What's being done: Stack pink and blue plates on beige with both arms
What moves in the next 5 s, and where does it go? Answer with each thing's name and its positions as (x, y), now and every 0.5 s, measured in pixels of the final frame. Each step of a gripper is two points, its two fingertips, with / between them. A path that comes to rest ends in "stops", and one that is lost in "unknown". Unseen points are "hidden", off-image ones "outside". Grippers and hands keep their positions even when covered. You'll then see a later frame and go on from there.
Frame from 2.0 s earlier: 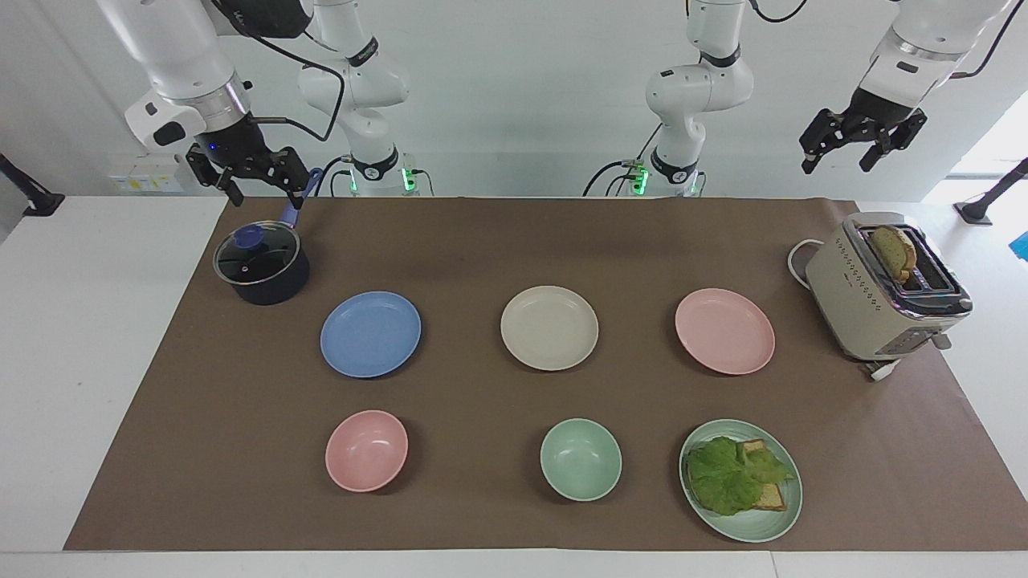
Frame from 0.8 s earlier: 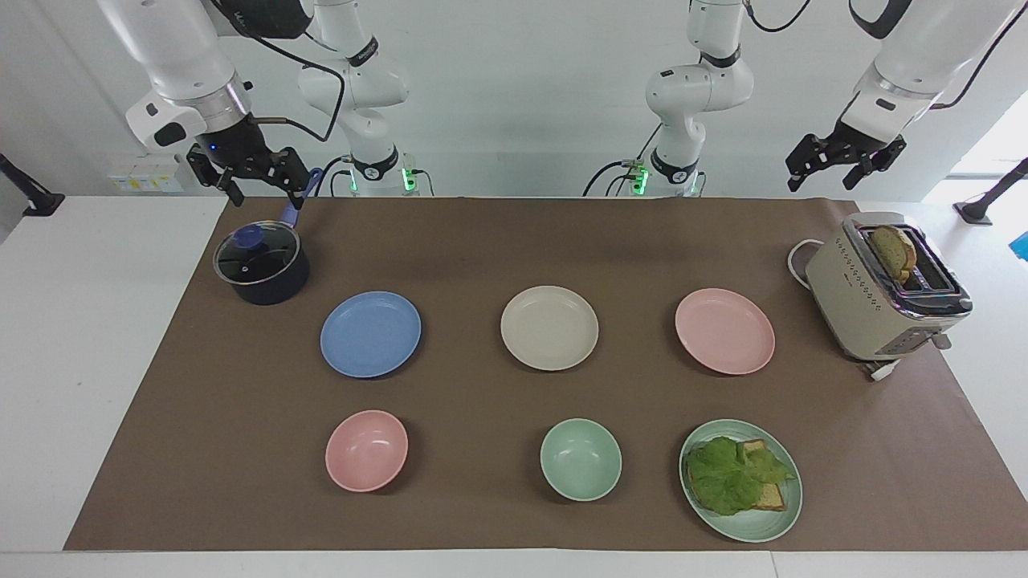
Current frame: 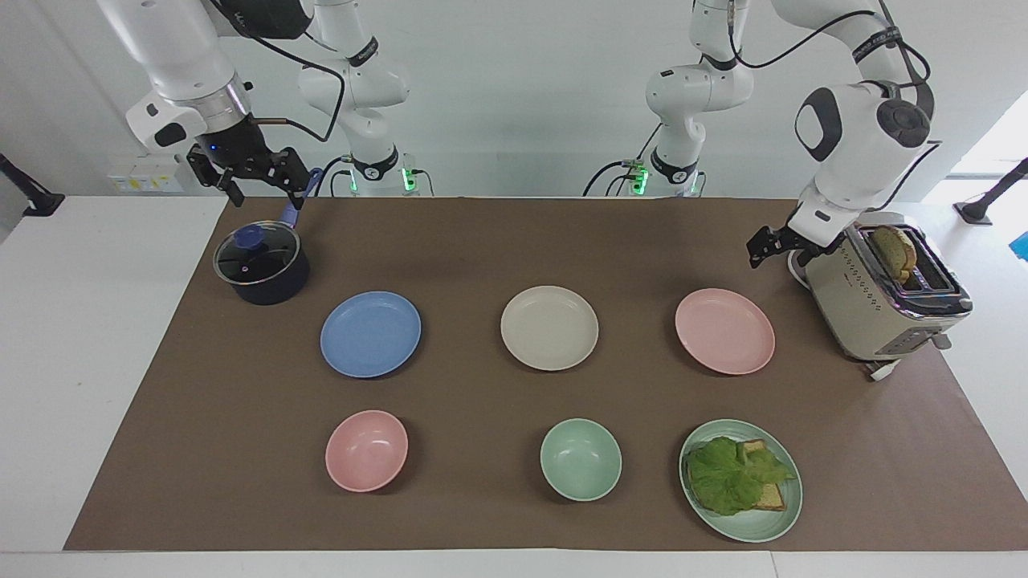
pink plate: (724, 331) (724, 331) (724, 331) (715, 327) (702, 317) (659, 306) (591, 299) (542, 308) (546, 319) stops
robot's left gripper: (756, 261)/(801, 260) (738, 309)/(778, 307) (731, 318)/(769, 316) (745, 320)/(754, 320) (749, 302)/(751, 302) (703, 298)/(705, 298) (637, 295)/(639, 295) (585, 304)/(586, 304) (586, 308)/(590, 309) (580, 309)/(615, 311) (673, 304)/(714, 306)

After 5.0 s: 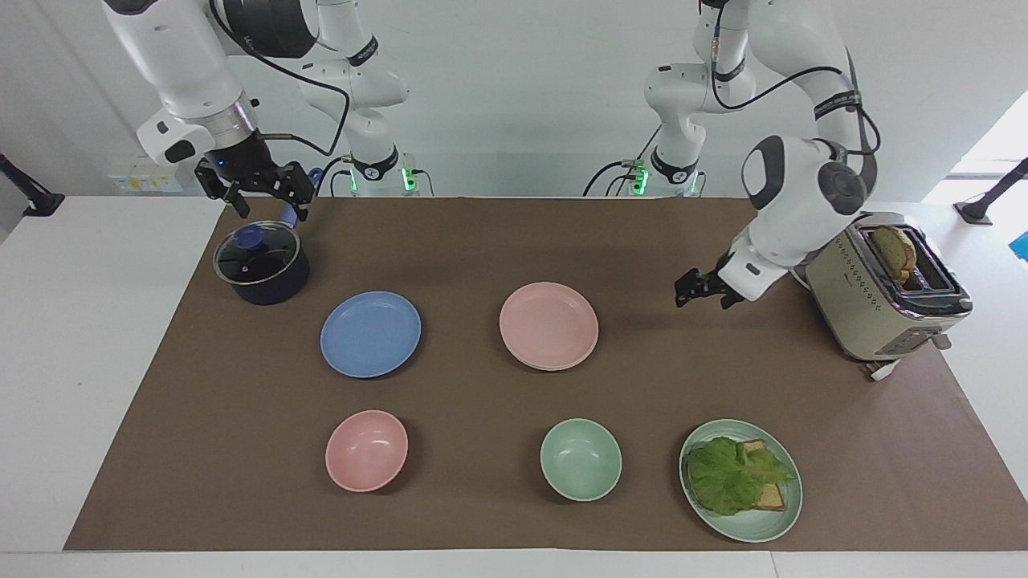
blue plate: (371, 334) (371, 334) (371, 334) (371, 334) (371, 334) (371, 334) (372, 333) (376, 321) (386, 301) (440, 298) (526, 304)
robot's left gripper: (683, 303)/(725, 305) (768, 276)/(815, 277) (791, 240)/(844, 240) (796, 212)/(850, 211) stops
robot's right gripper: (248, 215)/(302, 218) (257, 250)/(307, 253) (270, 291)/(318, 294) (289, 320)/(334, 322) (305, 332)/(346, 330) (311, 336)/(341, 333) (325, 335)/(329, 335) (321, 320)/(323, 320) (343, 297)/(346, 296) (419, 286)/(421, 286) (480, 298)/(483, 299)

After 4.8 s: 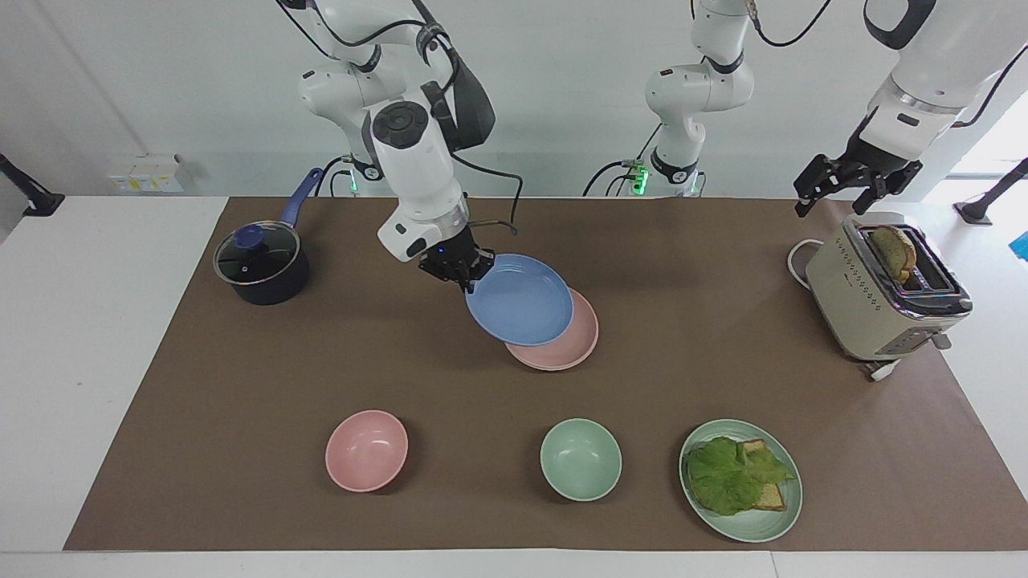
blue plate: (520, 299) (536, 315) (548, 324) stops
robot's right gripper: (468, 290)/(470, 290) (486, 312)/(488, 312) (500, 316)/(503, 316) (502, 321)/(505, 321) (492, 323)/(517, 322) (460, 322)/(505, 320) (393, 302)/(443, 304) (310, 255)/(364, 257) (252, 215)/(310, 219) (254, 208)/(312, 210) (235, 194)/(293, 197)

